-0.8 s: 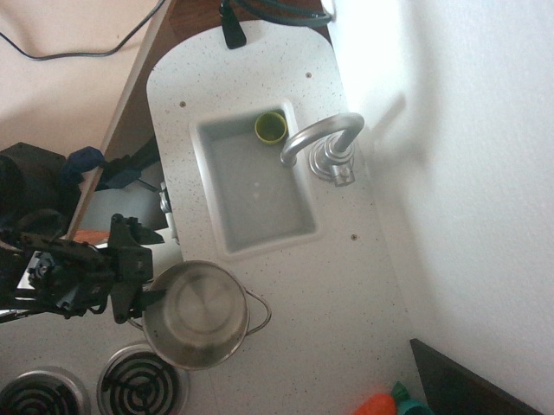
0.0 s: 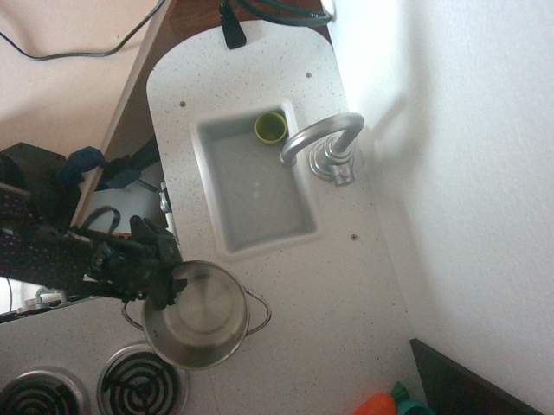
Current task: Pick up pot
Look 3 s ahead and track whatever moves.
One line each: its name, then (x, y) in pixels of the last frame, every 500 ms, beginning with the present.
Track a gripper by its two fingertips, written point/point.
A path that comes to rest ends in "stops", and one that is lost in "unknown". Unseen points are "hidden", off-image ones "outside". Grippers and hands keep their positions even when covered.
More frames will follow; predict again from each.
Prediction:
steel pot: (197, 315) (197, 315) (197, 315) (187, 322) (181, 327) (177, 332) (172, 339)
black robot gripper: (178, 246)/(188, 282) (180, 251)/(190, 283) (182, 260)/(185, 278) (189, 271)/(190, 277) (184, 276)/(184, 282) (182, 279)/(180, 287) (179, 284)/(176, 294)

